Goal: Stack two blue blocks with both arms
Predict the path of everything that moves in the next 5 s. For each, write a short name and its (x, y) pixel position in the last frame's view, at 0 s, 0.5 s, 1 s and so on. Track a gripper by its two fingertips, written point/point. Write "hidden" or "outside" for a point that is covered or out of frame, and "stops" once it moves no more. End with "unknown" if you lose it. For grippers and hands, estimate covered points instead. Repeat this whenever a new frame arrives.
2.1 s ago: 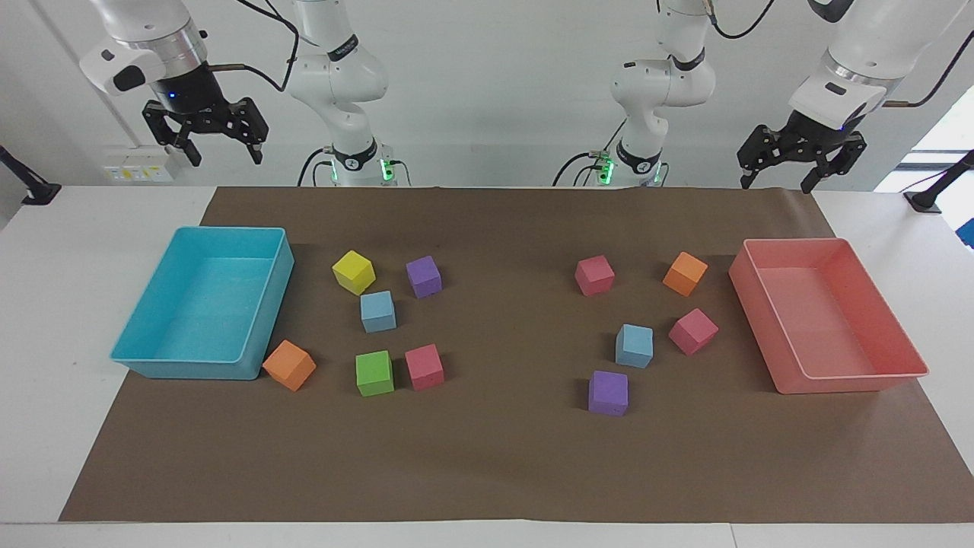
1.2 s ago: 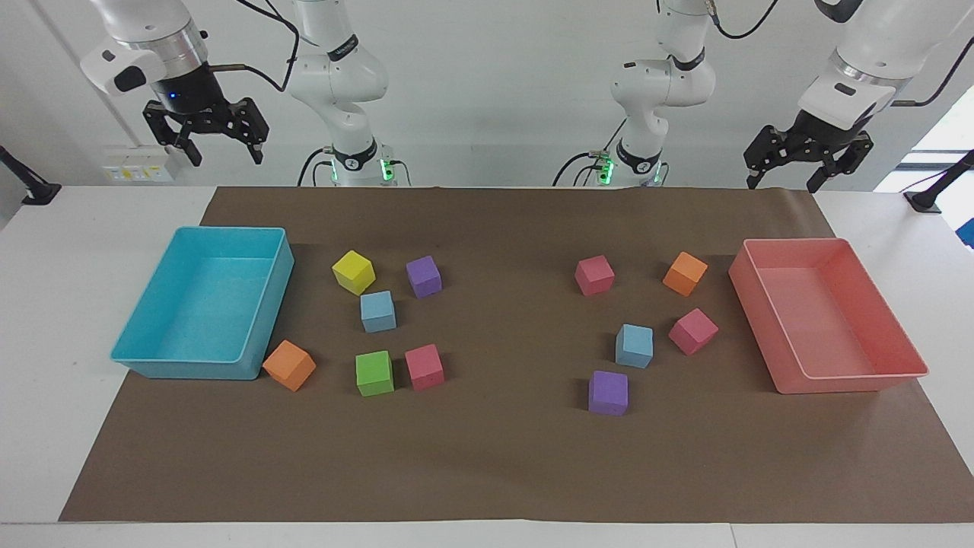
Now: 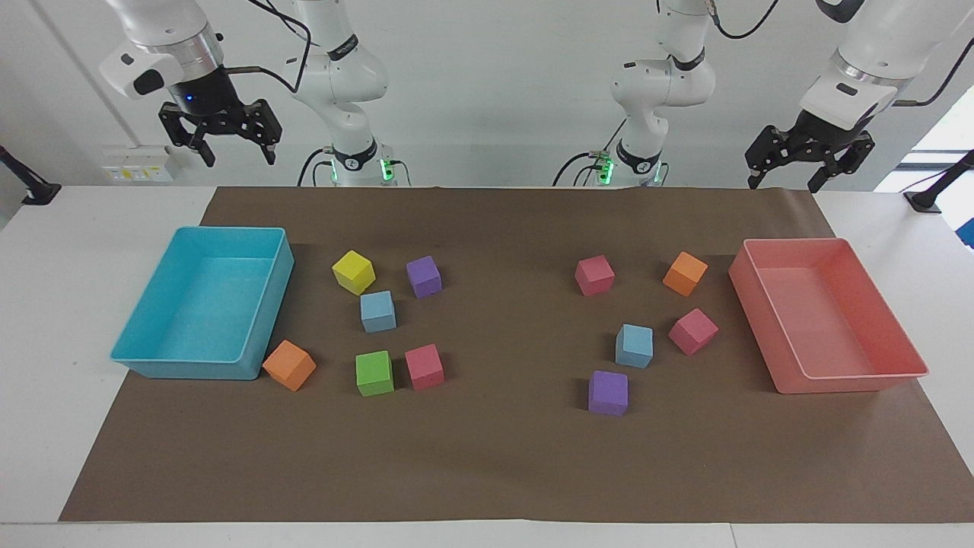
blue block: (377, 311) (377, 311) (377, 311) (377, 311) (377, 311) (377, 311) (377, 311) (377, 311) (376, 312) (370, 306) (394, 288)
robot's right gripper: (213, 162)/(269, 160) (266, 192)/(320, 192) (297, 236)/(348, 236) (338, 278)/(385, 275) (347, 297)/(391, 294) (353, 304)/(394, 301) (355, 305)/(395, 300) (356, 309)/(396, 304) (365, 311)/(390, 308) (360, 303)/(384, 300) (381, 286)/(406, 284)

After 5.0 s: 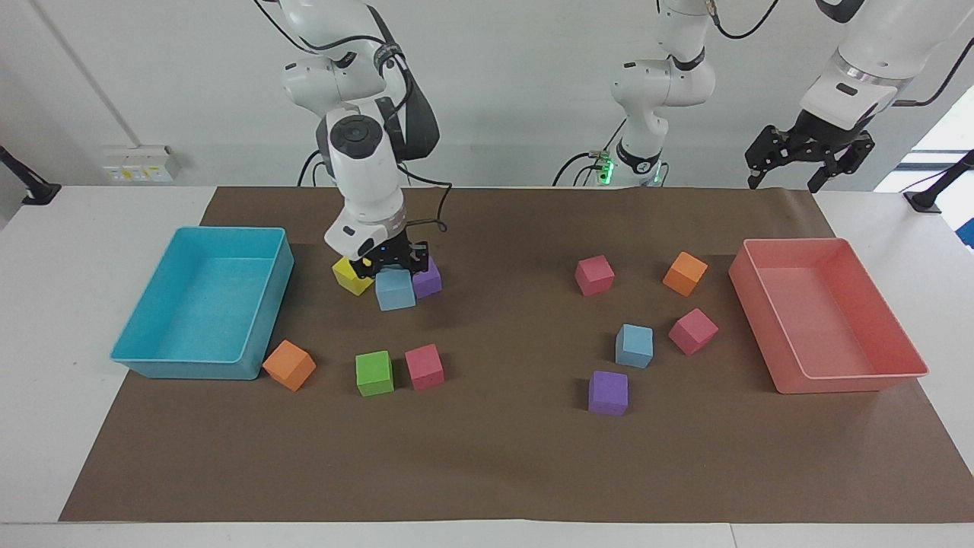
blue block: (394, 288) (440, 283) (491, 294) (509, 306) (512, 315) stops
robot's left gripper: (757, 184)/(813, 187) (757, 184)/(813, 187) (757, 184)/(813, 187) (757, 184)/(813, 187) (755, 184)/(812, 187) (753, 188)/(810, 191) (741, 212)/(798, 216) (703, 258)/(758, 265) (661, 293)/(711, 303) (633, 320)/(679, 331) (622, 336)/(666, 345)
robot's right gripper: (383, 286)/(407, 283) (429, 282)/(453, 280) (485, 292)/(508, 291) (499, 301)/(522, 301) (500, 311)/(522, 311) (506, 311)/(527, 310) (504, 310)/(527, 310) (497, 301)/(539, 300) (471, 293)/(516, 294) (446, 300)/(488, 297) (457, 309)/(489, 303)

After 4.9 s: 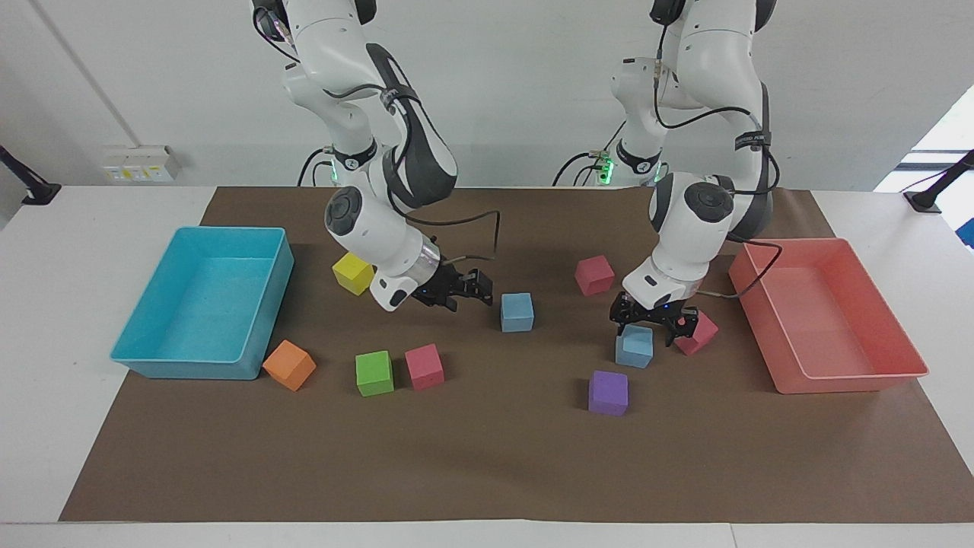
blue block: (635, 346) (635, 346) (635, 346) (635, 346) (628, 340) (599, 317) (549, 302) (524, 296) stops
robot's left gripper: (623, 334)/(667, 343) (617, 345)/(660, 353) (617, 344)/(660, 352) (622, 347)/(654, 353) (619, 347)/(645, 351) (588, 320)/(615, 321) (532, 302)/(558, 300) (509, 300)/(535, 296) stops
robot's right gripper: (455, 309)/(489, 303) (474, 311)/(483, 308) (479, 317)/(480, 317) stops

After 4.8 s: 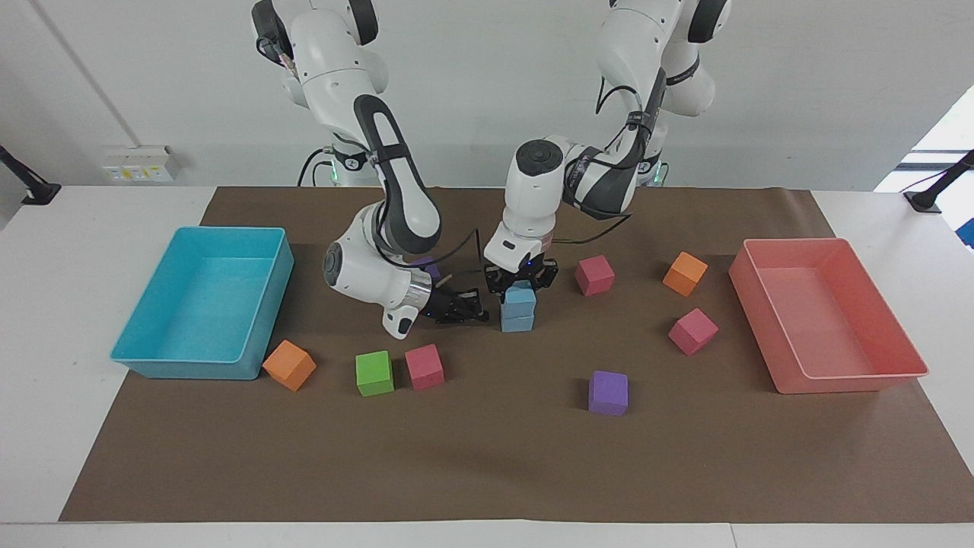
robot's left gripper: (504, 302)/(529, 299) (505, 302)/(531, 300) (504, 301)/(530, 299) (504, 301)/(530, 299) (505, 301)/(532, 299) (506, 301)/(532, 299) (507, 301)/(533, 299) (509, 303)/(536, 300) (503, 301)/(542, 298) (515, 289)/(559, 286) (610, 263)/(660, 264)

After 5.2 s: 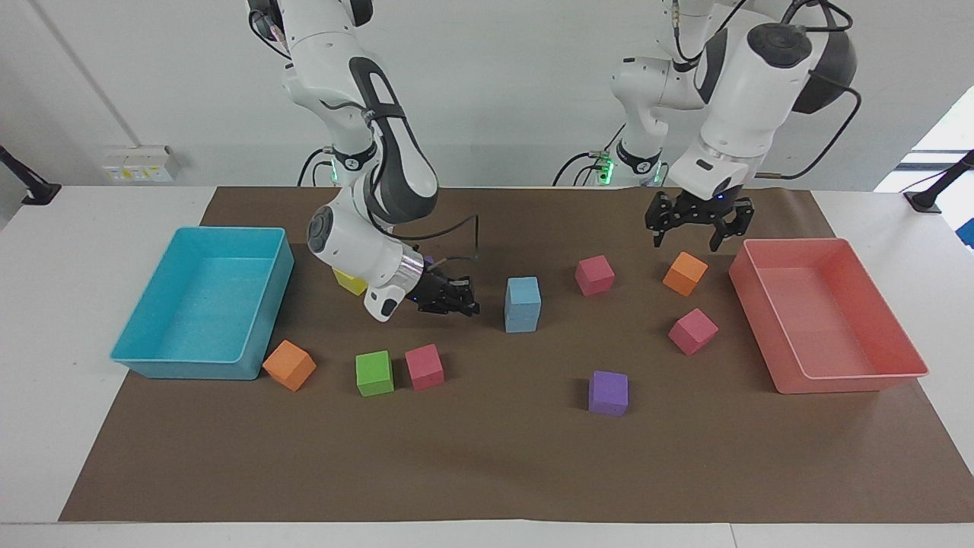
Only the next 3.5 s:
robot's left gripper: (660, 244)/(712, 248) (741, 203)/(799, 206) (748, 184)/(805, 188) stops
robot's right gripper: (471, 313)/(476, 311) (401, 316)/(441, 303) (334, 313)/(383, 301) (295, 276)/(350, 269) (253, 217)/(309, 215) (203, 174)/(260, 174) (199, 161)/(255, 161) (198, 158)/(255, 159)

